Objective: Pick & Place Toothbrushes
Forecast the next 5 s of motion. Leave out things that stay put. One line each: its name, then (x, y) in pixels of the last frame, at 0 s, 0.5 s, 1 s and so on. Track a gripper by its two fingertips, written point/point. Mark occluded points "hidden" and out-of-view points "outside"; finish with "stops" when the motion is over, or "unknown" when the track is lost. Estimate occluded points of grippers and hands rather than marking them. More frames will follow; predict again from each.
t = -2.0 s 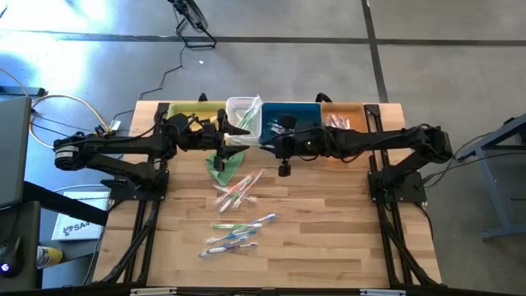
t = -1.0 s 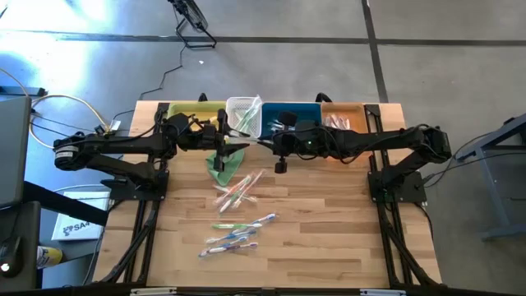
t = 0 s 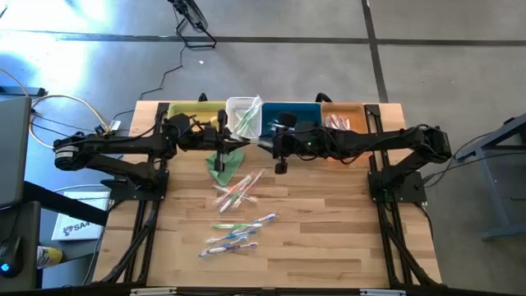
wrapped green toothbrush: (249, 141) (244, 121) (241, 119) (236, 122) (232, 123) stops
robot's left gripper: (250, 142)/(250, 142) (245, 121)/(245, 122) (239, 111)/(239, 112) (247, 118)/(247, 119) (241, 107)/(245, 115) (233, 89)/(240, 98) (245, 101)/(248, 107) (249, 110)/(249, 113) (249, 111)/(249, 114) (249, 114)/(249, 117) (240, 130)/(240, 132)
robot's right gripper: (260, 144)/(261, 137) (273, 152)/(276, 138) (274, 161)/(276, 149) (275, 161)/(277, 150) (275, 161)/(277, 151) (275, 161)/(277, 150) (275, 161)/(277, 150) (274, 160)/(277, 150) (268, 156)/(272, 147) (268, 152)/(272, 143) (270, 158)/(272, 148)

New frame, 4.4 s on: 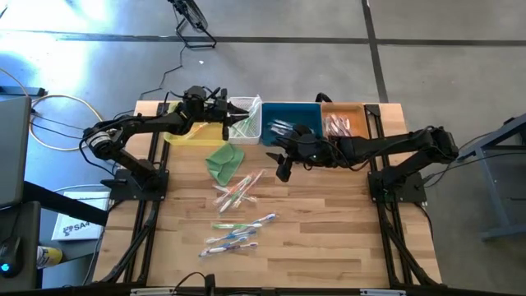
robot's left gripper: (249, 114)/(249, 117) (243, 125)/(243, 128) (235, 149)/(235, 149) (233, 169)/(233, 169) (228, 180)/(228, 180) (219, 165)/(219, 165) (218, 170)/(218, 170) (216, 169)/(216, 169) (207, 161)/(207, 161) (217, 157)/(217, 157) (219, 168)/(219, 168)
robot's right gripper: (268, 152)/(272, 143) (269, 156)/(272, 147) (275, 160)/(277, 150) (278, 169)/(278, 159) stops

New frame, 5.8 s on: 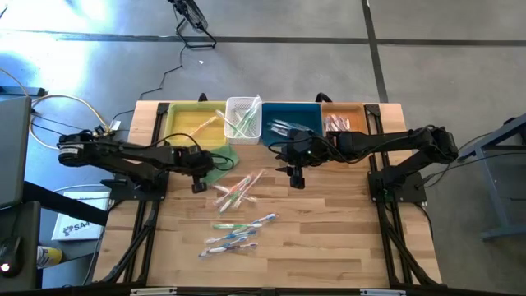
wrapped orange toothbrush: (235, 193) (235, 193) (235, 193) (235, 193) (235, 193) (235, 193) (236, 193) (237, 194) (239, 194) (246, 189) (253, 186)
wrapped orange toothbrush: (233, 189) (233, 189) (233, 189) (233, 189) (233, 189) (233, 189) (234, 189) (235, 190) (238, 189) (246, 181) (253, 179)
wrapped pink toothbrush: (248, 188) (248, 188) (248, 188) (248, 188) (248, 188) (248, 188) (249, 188) (250, 189) (251, 188) (257, 184) (264, 180)
wrapped green toothbrush: (235, 196) (235, 196) (235, 196) (235, 196) (235, 196) (235, 196) (235, 196) (237, 197) (240, 196) (247, 190) (252, 188)
robot's left gripper: (207, 172)/(207, 172) (197, 165)/(197, 165) (213, 157)/(213, 157) (219, 175)/(219, 175) (219, 185)/(219, 185) (220, 183)/(216, 190) (224, 186)/(220, 193) (222, 190)/(218, 196) (227, 188)/(225, 191) (234, 182)/(233, 183) (242, 177)/(241, 178)

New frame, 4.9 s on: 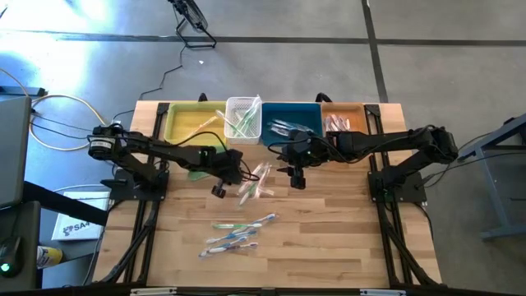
wrapped orange toothbrush: (252, 187) (260, 185) (267, 183) (271, 181) (267, 170) (246, 144) (220, 121) (201, 113) (196, 112) (202, 117) (204, 122)
wrapped orange toothbrush: (251, 179) (259, 176) (267, 172) stops
wrapped pink toothbrush: (263, 181) (267, 177) (272, 173) stops
wrapped green toothbrush: (252, 187) (250, 194) (248, 201) (245, 206) stops
robot's left gripper: (240, 178)/(240, 179) (249, 174)/(248, 175) (254, 174)/(254, 175) (258, 171)/(257, 172) (254, 164)/(254, 165) (237, 138)/(237, 139) (199, 117)/(199, 118) (181, 114)/(182, 115) (176, 120)/(176, 121) (187, 123)/(188, 124) (192, 129)/(192, 130)
robot's right gripper: (278, 169)/(278, 159) (277, 167)/(278, 157) (271, 148)/(274, 138) (276, 141)/(279, 131) (287, 139)/(290, 130) (293, 141)/(297, 132) (295, 144)/(299, 135) (292, 142)/(296, 134) stops

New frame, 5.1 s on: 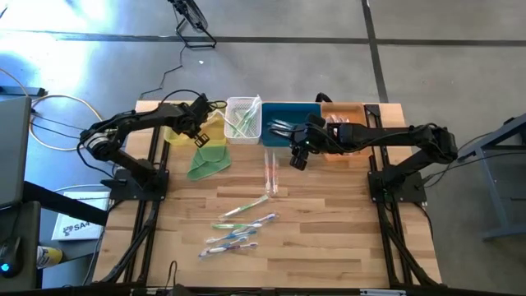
robot's left gripper: (192, 129)/(193, 129) (192, 129)/(193, 129) (190, 125)/(195, 130) (191, 123)/(197, 129) (190, 119)/(196, 126) (196, 115)/(200, 122) (219, 116)/(221, 125) (232, 137)/(231, 148) (237, 151)/(236, 161) (237, 152)/(236, 162) (246, 171)/(243, 182)

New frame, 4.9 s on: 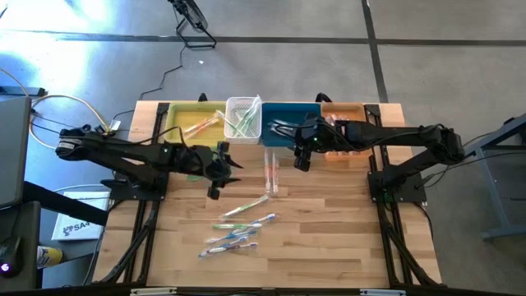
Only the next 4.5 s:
wrapped green toothbrush: (245, 207) (245, 207) (245, 207) (245, 207) (246, 207) (246, 206) (248, 205) (248, 185) (246, 151) (247, 131)
robot's left gripper: (243, 167)/(241, 178) (244, 191)/(240, 201) (240, 201)/(238, 211) (238, 203)/(237, 213) (237, 205)/(237, 214) (236, 207)/(236, 212) (237, 211)/(237, 213) (237, 190)/(237, 191) (231, 153)/(232, 154) (239, 130)/(239, 131)

